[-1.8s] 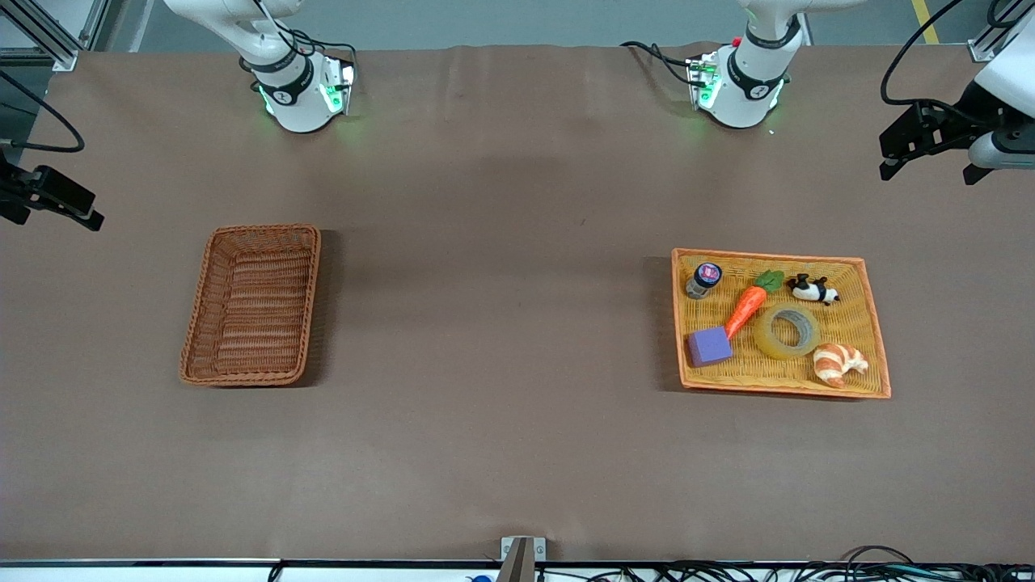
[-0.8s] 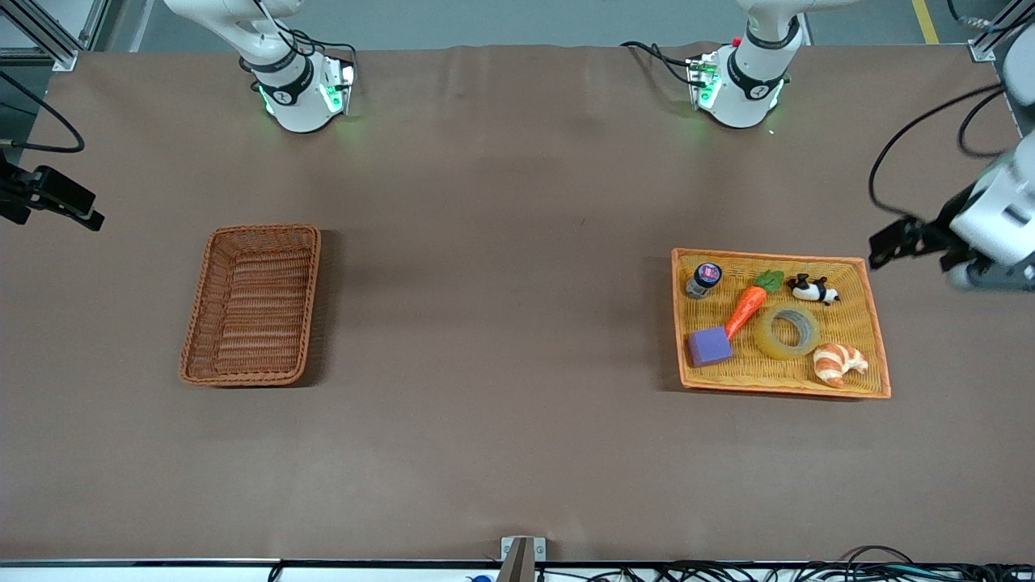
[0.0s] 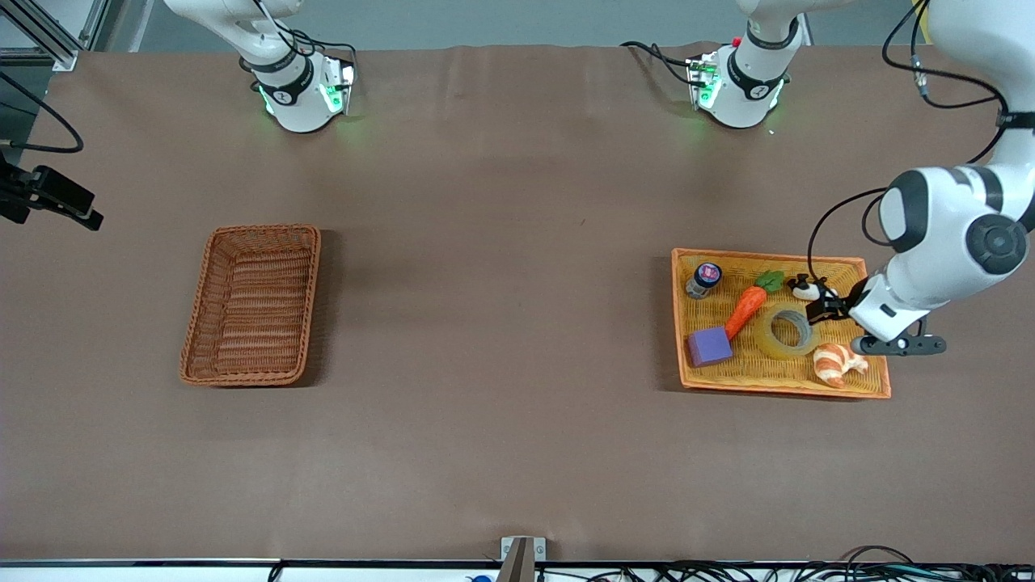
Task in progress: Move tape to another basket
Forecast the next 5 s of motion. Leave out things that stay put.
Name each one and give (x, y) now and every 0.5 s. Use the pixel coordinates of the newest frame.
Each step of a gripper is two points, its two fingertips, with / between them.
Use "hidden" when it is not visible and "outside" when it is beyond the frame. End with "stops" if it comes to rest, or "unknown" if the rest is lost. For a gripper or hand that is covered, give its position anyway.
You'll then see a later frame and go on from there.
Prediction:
yellowish tape roll: (786, 331) (786, 331) (786, 331) (772, 329) (680, 311) (542, 293) (493, 293) stops
robot's left gripper: (814, 321)/(857, 320) (801, 325)/(834, 325) (802, 326)/(817, 326) (815, 339)/(826, 339) (716, 314)/(728, 315) (543, 281)/(554, 281) (502, 288)/(512, 288) (498, 292)/(516, 292) (528, 329)/(577, 324) (725, 334)/(790, 330) (820, 295)/(893, 290)
robot's right gripper: (29, 218)/(97, 224) (29, 218)/(97, 224) (30, 218)/(98, 224) (30, 218)/(98, 224) (36, 221)/(103, 227) (83, 239)/(142, 242) (89, 250)/(147, 253) (71, 248)/(133, 252) (131, 254)/(193, 252) (313, 267)/(366, 263) (418, 283)/(464, 282)

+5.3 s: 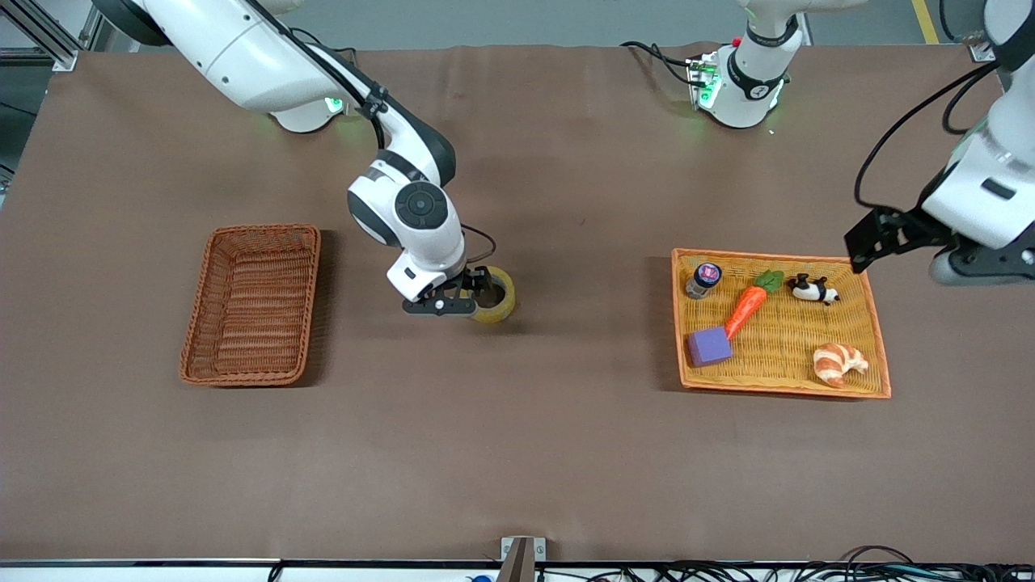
yellowish tape roll: (487, 294) (487, 294) (487, 294) (485, 296) (467, 307) (405, 311) (342, 306) (279, 301) (265, 295) stops
robot's left gripper: (857, 268)/(935, 265) (896, 211)/(972, 212) (883, 191)/(957, 192) (879, 195)/(953, 196) (876, 194)/(950, 196) (861, 192)/(934, 195) (849, 189)/(923, 194) stops
robot's right gripper: (432, 291)/(475, 291) (442, 298)/(484, 295) (445, 301)/(484, 297) (461, 302)/(472, 301) (443, 309)/(453, 309) (362, 317)/(373, 317) (259, 313)/(271, 311) (216, 310)/(227, 308) (237, 303)/(247, 300) (233, 304)/(247, 299) (216, 309)/(252, 296)

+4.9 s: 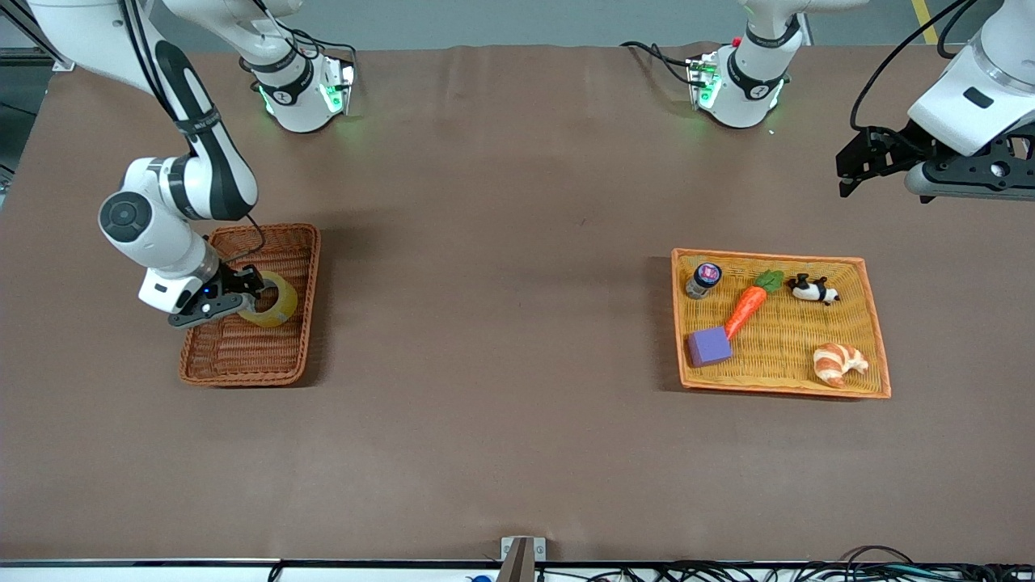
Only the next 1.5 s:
robot's right gripper: (222, 307)/(254, 295) (124, 302)/(184, 291) (50, 233)/(113, 241) (30, 225)/(94, 235)

